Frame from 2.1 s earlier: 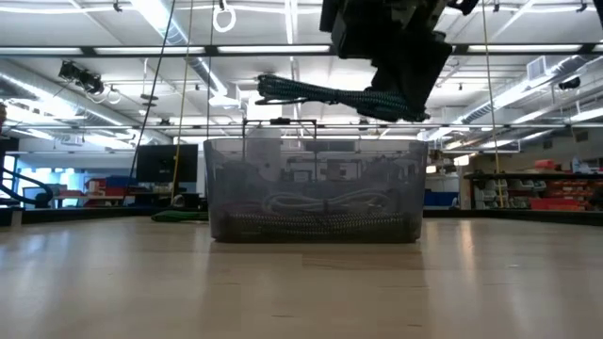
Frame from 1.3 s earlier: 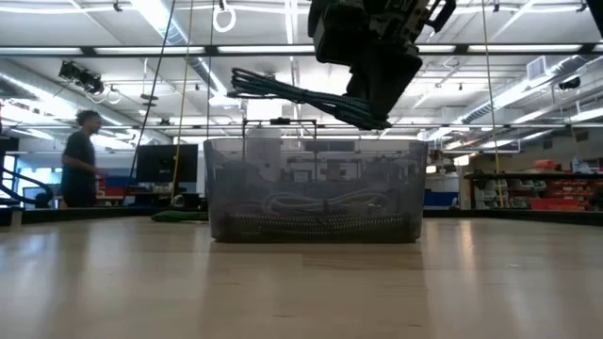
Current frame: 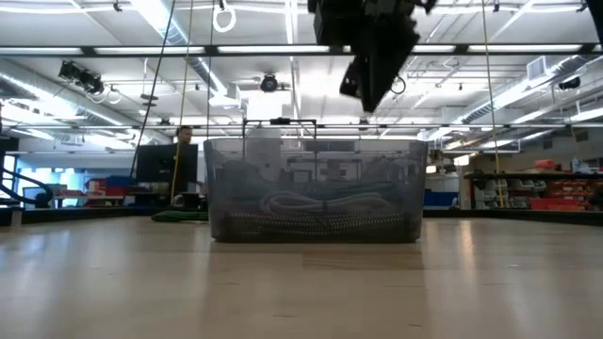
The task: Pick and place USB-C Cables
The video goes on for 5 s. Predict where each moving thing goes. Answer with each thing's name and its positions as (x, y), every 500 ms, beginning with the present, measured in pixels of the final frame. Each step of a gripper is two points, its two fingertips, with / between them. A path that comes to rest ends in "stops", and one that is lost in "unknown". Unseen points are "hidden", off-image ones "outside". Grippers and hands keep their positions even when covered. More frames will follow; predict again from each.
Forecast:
green cable bundle: (201, 216) (201, 216) (201, 216) (201, 216) (202, 216) (204, 216) (205, 216) (205, 216) (215, 186) (228, 149) (240, 112)
robot's left gripper: outside (182, 85)/(182, 88) (203, 164)/(206, 166) (216, 174)/(216, 173) (211, 211)/(202, 214) (226, 214)/(217, 218) (231, 209)/(222, 212) (230, 210)/(222, 211) (226, 229)/(218, 231) (221, 216)/(220, 216) (276, 111)/(276, 110)
robot's right gripper: (376, 99)/(369, 112) outside/(387, 4) outside outside outside outside outside outside outside outside outside

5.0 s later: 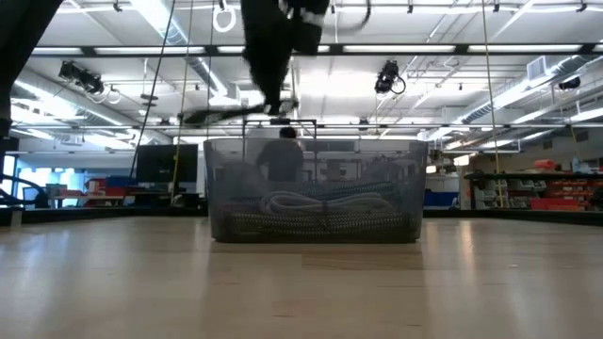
green cable bundle: (240, 112) (270, 124) (299, 136) (316, 155) (316, 185) (316, 191) stops
robot's left gripper: (276, 111)/(276, 110) (352, 24)/(352, 21) (360, 130)/(360, 128) (365, 133)/(366, 123) (339, 111)/(343, 104) (314, 109)/(319, 107) (282, 123)/(285, 118) (261, 168)/(264, 166) (272, 196)/(271, 197) (272, 198)/(270, 197) (268, 219)/(266, 216)

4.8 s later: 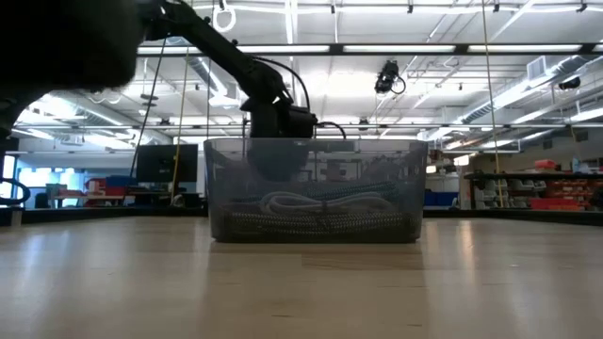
black cable bundle with red strap: hidden hidden (247, 209) (256, 145) (292, 71) (306, 44) (309, 114) (328, 159) (330, 169) stops
robot's left gripper: (270, 211)/(268, 209) (269, 216)/(268, 215) (271, 214)/(271, 214) (283, 142)/(283, 142) (311, 45)/(311, 45) outside (352, 80)/(352, 79) (359, 89)/(361, 80) (321, 62)/(324, 55) (258, 1)/outside outside
robot's right gripper: outside outside outside outside outside outside outside outside outside outside (410, 5)/(407, 26)

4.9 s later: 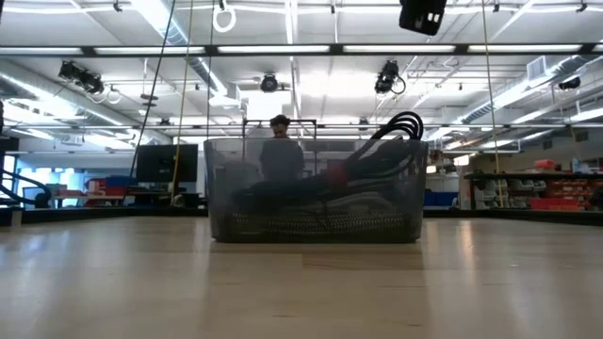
black cable bundle with red strap: (330, 169) (330, 169) (330, 169) (328, 172) (327, 174) (321, 169) (302, 156) (294, 134) (297, 123) (313, 173) (316, 177)
robot's right gripper: (406, 0)/(403, 20) (401, 37)/(397, 56) (396, 102)/(392, 115) (404, 123)/(396, 137) (392, 126)/(384, 141) (396, 149)/(391, 159) (357, 139)/(357, 140) (335, 79)/(335, 80) (346, 85)/(347, 87) (375, 150)/(376, 151) (341, 92)/(345, 102)

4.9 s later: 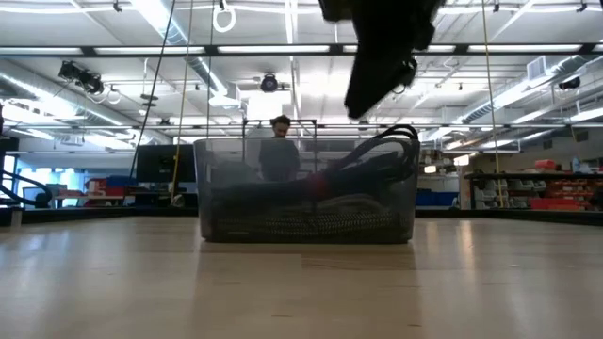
teal braided cable bundle: (307, 198) (307, 198) (307, 198) (307, 198) (309, 198) (313, 199) (317, 200) stops
black cable bundle with red strap: (316, 177) (316, 177) (316, 177) (316, 177) (317, 177) (320, 180) (323, 182) stops
translucent grey plastic bin: (307, 190) (307, 190) (307, 190) (307, 190) (308, 190) (313, 192) (317, 193) stops
robot's right gripper: (351, 112)/(354, 122) (339, 107)/(341, 114) (334, 138)/(334, 145) (341, 194)/(339, 199) (339, 203)/(339, 203) (345, 205)/(345, 205) (342, 204)/(342, 204) (342, 204)/(342, 204) (341, 200)/(341, 200) (331, 108)/(330, 110) outside/(349, 3)

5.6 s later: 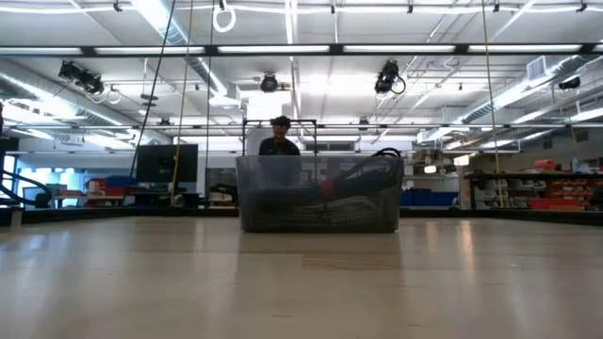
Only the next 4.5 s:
teal braided cable bundle: (319, 200) (319, 200) (319, 200) (319, 200) (319, 200) (310, 200) (295, 200) stops
black cable bundle with red strap: (326, 184) (326, 184) (326, 184) (326, 184) (326, 184) (316, 184) (301, 185) stops
translucent grey plastic bin: (319, 194) (319, 194) (319, 194) (319, 194) (319, 194) (310, 194) (295, 194) stops
robot's right gripper: outside (375, 60)/(375, 63) (373, 141)/(375, 143) (379, 148)/(387, 153) (380, 149)/(391, 154) (386, 167)/(399, 172) (358, 154)/(371, 163) (360, 152)/(373, 160) (360, 153)/(373, 160) (357, 156)/(370, 164)

